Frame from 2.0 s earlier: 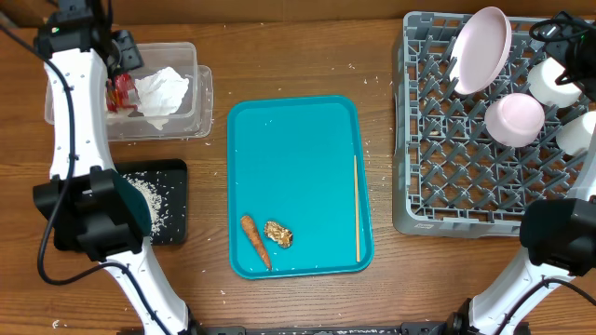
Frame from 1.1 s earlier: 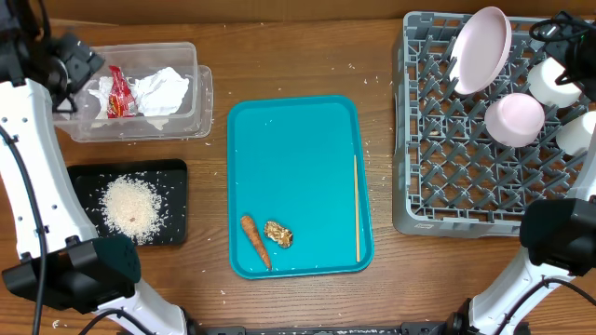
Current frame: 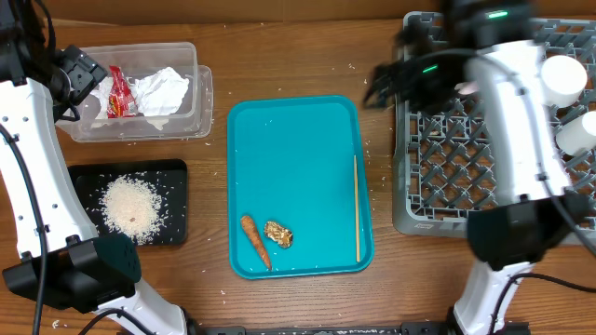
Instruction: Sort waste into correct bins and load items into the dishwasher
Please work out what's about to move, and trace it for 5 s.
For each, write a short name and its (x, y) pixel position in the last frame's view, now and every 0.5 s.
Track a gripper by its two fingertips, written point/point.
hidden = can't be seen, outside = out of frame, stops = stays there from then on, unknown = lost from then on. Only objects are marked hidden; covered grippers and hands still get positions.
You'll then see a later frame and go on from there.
brown food scrap: (277, 234) (277, 234) (277, 234) (277, 234) (277, 234) (277, 234) (286, 224) (303, 203) (309, 202) stops
robot's right gripper: (360, 111)/(402, 110) (281, 208)/(317, 182) (284, 241)/(315, 210) (278, 239)/(306, 205) (268, 252)/(292, 215) (272, 246)/(296, 211) (279, 237)/(302, 207) (299, 204)/(330, 182) (298, 208)/(327, 195) (309, 209)/(331, 201) (307, 195)/(330, 188)

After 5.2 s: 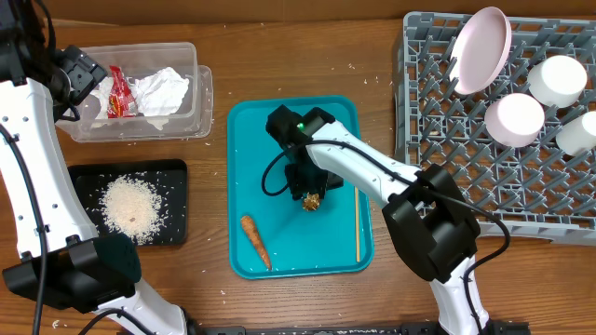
robot's left gripper: (53, 123)/(91, 81) (53, 123)/(91, 81) (53, 123)/(91, 81) (53, 123)/(91, 81) (53, 123)/(91, 81) (53, 123)/(91, 81) (53, 123)/(91, 81) (106, 116)/(136, 73) (255, 134)/(305, 137) (298, 165)/(333, 191) (300, 174)/(333, 202)
robot's right gripper: (303, 196)/(328, 188) (305, 207)/(331, 202) (318, 205)/(336, 201) (329, 159)/(348, 157) (334, 125)/(378, 124) (526, 53)/(578, 86) outside stops

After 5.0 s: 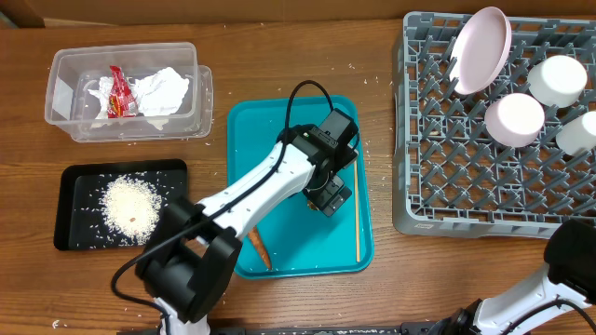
brown food scrap: (321, 196) hidden hidden (310, 186) (269, 154) (200, 115) (134, 134) (102, 163) (106, 184) (112, 191) (112, 189)
robot's left gripper: (300, 174)/(333, 202) (301, 180)/(332, 206) (305, 189)/(322, 203) (307, 189)/(319, 198) (290, 156)/(300, 161) (192, 112)/(204, 111) (131, 137)/(144, 130) (98, 166)/(109, 157) (99, 189)/(111, 177) (107, 205)/(120, 194) (156, 167)/(172, 156)

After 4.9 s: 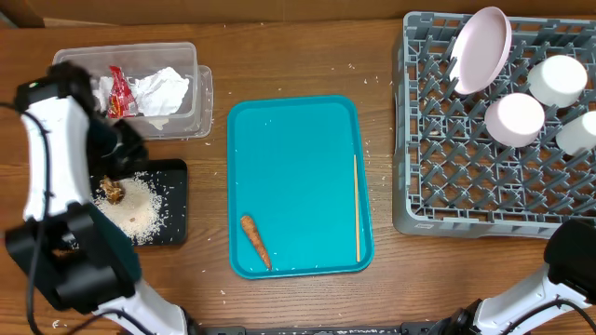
orange carrot: (255, 241) (255, 241) (255, 241) (255, 241) (255, 241) (251, 241) (196, 218) (146, 200) (141, 205) stops
robot's left gripper: (136, 175)/(150, 163) (239, 189)/(257, 184) (250, 233)/(268, 227) (244, 243)/(267, 232) (242, 243)/(262, 233) (249, 239)/(254, 236) (195, 211)/(200, 207) (124, 194)/(129, 187) (124, 204)/(131, 195) (122, 210)/(138, 191) (168, 155)/(206, 133)

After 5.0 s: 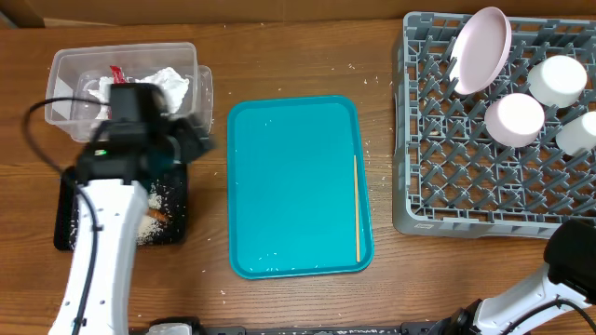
wooden chopstick: (357, 208) (357, 208) (357, 208) (357, 208) (357, 208) (357, 208) (357, 208) (358, 208) (349, 210) (367, 177) (405, 122)
robot's left gripper: (168, 155)/(206, 133) (101, 176)/(137, 138) (94, 180)/(128, 140) stops
robot's right gripper: outside outside (579, 55)/outside (363, 121)/(411, 129) (330, 195)/(373, 193) (327, 207)/(369, 203) (324, 210)/(366, 204) (320, 208)/(361, 204) (341, 207)/(346, 206) (349, 173)/(349, 173) (437, 57)/(437, 57)

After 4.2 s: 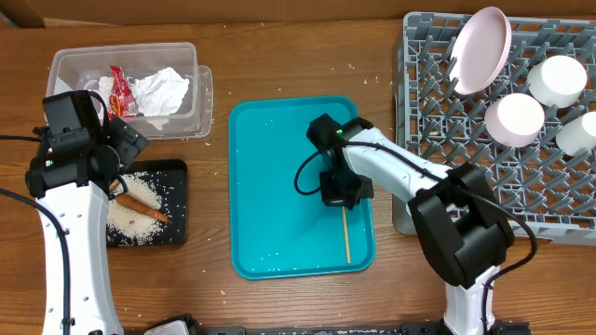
wooden chopstick: (344, 210) (382, 155) (421, 100) (449, 58) (436, 68) (427, 74) (427, 74) (427, 74) (426, 74) hidden hidden
robot's right gripper: (343, 205)/(344, 205) (369, 119)/(369, 119) (471, 44)/(471, 44) (448, 56)/(448, 56) (427, 58)/(446, 60) (422, 64)/(454, 70) (430, 38)/(448, 42) (427, 50)/(438, 53) (428, 52)/(432, 53) (418, 53)/(426, 55) (431, 58)/(457, 68)

